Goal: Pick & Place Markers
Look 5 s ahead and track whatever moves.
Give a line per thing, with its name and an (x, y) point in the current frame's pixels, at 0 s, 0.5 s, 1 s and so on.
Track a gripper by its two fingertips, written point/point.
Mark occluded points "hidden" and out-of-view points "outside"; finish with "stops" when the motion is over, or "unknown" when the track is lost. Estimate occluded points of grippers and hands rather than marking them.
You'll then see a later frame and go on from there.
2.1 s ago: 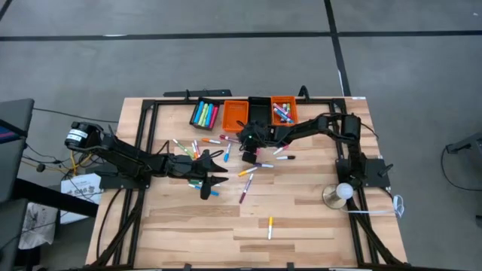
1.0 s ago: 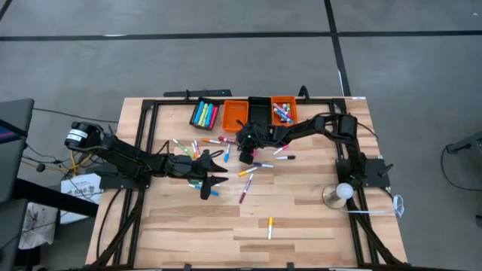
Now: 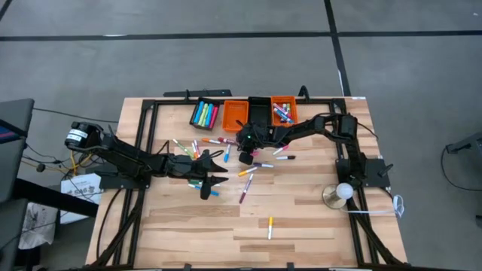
magenta-capped white marker: (230, 142) (237, 140) (247, 129) (259, 120) (273, 115) (282, 112) hidden hidden (284, 111) (284, 111) hidden
robot's left gripper: (228, 172)/(228, 179) (228, 172)/(228, 179) (228, 172)/(228, 179) (228, 172)/(228, 179) (228, 173)/(228, 180) (228, 173)/(228, 180) (228, 173)/(228, 180) (228, 173)/(228, 180) (228, 173)/(228, 180) (229, 165)/(229, 172) (228, 148)/(229, 155)
robot's right gripper: (239, 147)/(240, 144) (244, 145)/(244, 142) (251, 137)/(252, 134) (272, 113)/(274, 110) (284, 111)/(287, 108) (288, 112)/(290, 110) (286, 114)/(291, 109) (280, 119)/(285, 114) (258, 134)/(260, 129) (264, 142)/(265, 137) (260, 126)/(261, 121)

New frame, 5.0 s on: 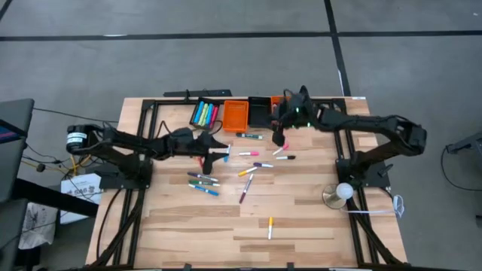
dark green-capped white marker: (249, 135) (249, 135) (249, 135) (249, 136) (249, 138) (249, 139) (250, 142) (251, 141) (255, 139) (273, 112) (280, 106)
robot's right gripper: (260, 126)/(261, 121) (256, 139)/(256, 134) (257, 137)/(257, 133) (258, 138)/(258, 133) (258, 140)/(258, 136) (261, 146)/(261, 142) (263, 147)/(263, 144) (263, 146)/(263, 143) (265, 144)/(265, 141) (280, 115)/(281, 113) (286, 117)/(287, 115)

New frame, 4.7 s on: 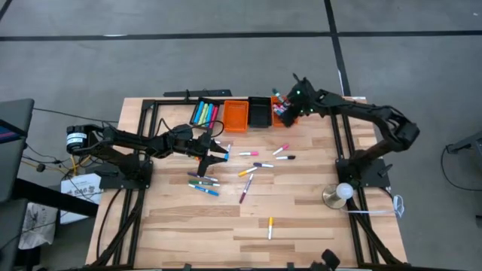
dark green-capped white marker: (281, 99) (279, 109) (276, 113) (276, 113) hidden (276, 113) stops
robot's left gripper: (228, 154)/(227, 160) (228, 154)/(227, 160) (228, 154)/(227, 160) (228, 154)/(227, 160) (223, 155)/(223, 162) (223, 164)/(222, 170) (220, 185)/(220, 192) (226, 206)/(225, 214) (224, 213)/(223, 221) (214, 194)/(214, 202) (214, 189)/(214, 196)
robot's right gripper: (286, 111)/(288, 110) (285, 117)/(287, 115) (285, 119)/(289, 114) (276, 118)/(279, 112) (265, 132)/(266, 125) (261, 147)/(261, 141) (265, 173)/(266, 167) (271, 194)/(272, 188) (272, 197)/(273, 191) (269, 189)/(269, 183) (266, 174)/(266, 167)

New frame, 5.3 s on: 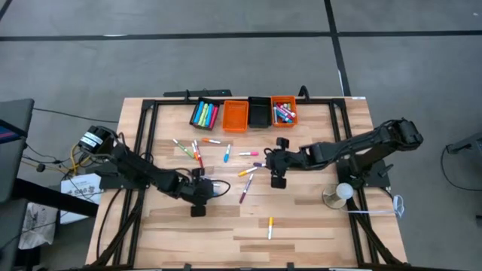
slim blue marker: (204, 190) (206, 193) (207, 196) (219, 184) (220, 184) (220, 184) (220, 184) (221, 184) (224, 178) (235, 160) (243, 132)
robot's left gripper: (211, 189)/(211, 197) (208, 190)/(208, 196) (213, 195)/(213, 197) (227, 182)/(227, 184) (228, 182)/(228, 185) (228, 182)/(229, 185) (228, 182)/(229, 185) (228, 182)/(229, 185) (225, 171)/(228, 181) (215, 160)/(219, 172) (214, 155)/(216, 166)
robot's right gripper: (264, 166)/(265, 160) (264, 167)/(265, 161) (262, 167)/(262, 160) (249, 176)/(248, 169) (246, 181)/(245, 170) (233, 187)/(231, 176) (228, 189)/(227, 181) (228, 185)/(227, 183) (228, 177)/(227, 175) (231, 161)/(231, 159) (239, 133)/(239, 132)

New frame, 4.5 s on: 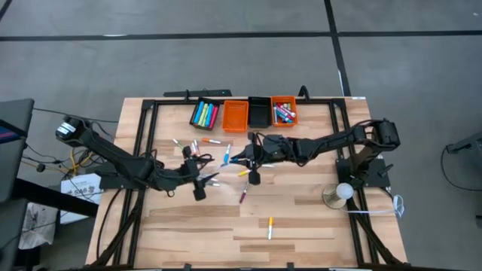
slim blue marker: (235, 160) (243, 132) (255, 107) (265, 100) (261, 110) (258, 113) (258, 117) hidden hidden hidden hidden
robot's left gripper: (215, 160)/(219, 172) (214, 155)/(216, 166) (210, 140)/(213, 151) (210, 133)/(214, 143) (212, 138)/(215, 148) (213, 139)/(215, 149) (213, 144)/(215, 154) (209, 168)/(209, 178) (202, 172)/(203, 182) (199, 170)/(201, 178) (194, 167)/(196, 174)
robot's right gripper: (231, 161)/(231, 159) (239, 133)/(239, 132) (254, 102)/(255, 101) (266, 93)/(266, 92) (258, 107)/(259, 106) (259, 106)/(260, 102) (254, 100)/(258, 93) (244, 123)/(244, 116) (247, 130)/(247, 125) stops

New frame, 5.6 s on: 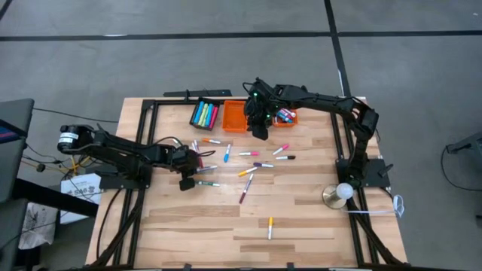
slim purple marker: (203, 169) (208, 164) (214, 158) (216, 156) (218, 154) (219, 153) (222, 151) (232, 138) (241, 125) (245, 119) (266, 100)
robot's left gripper: (195, 171)/(196, 172) (199, 168)/(199, 169) (207, 158)/(208, 160) (215, 155)/(215, 157) (217, 154)/(218, 156) (217, 153)/(218, 156) (217, 151)/(218, 155) (212, 146)/(214, 153) (203, 143)/(207, 151) stops
robot's right gripper: (247, 131)/(247, 126) (243, 143)/(242, 138) (230, 152)/(228, 147) (229, 155)/(227, 150) (230, 154)/(228, 148) (229, 150)/(229, 149) (229, 149)/(229, 148) (234, 140)/(234, 139) (245, 123)/(245, 122) (244, 124)/(244, 123) (269, 97)/(269, 97)

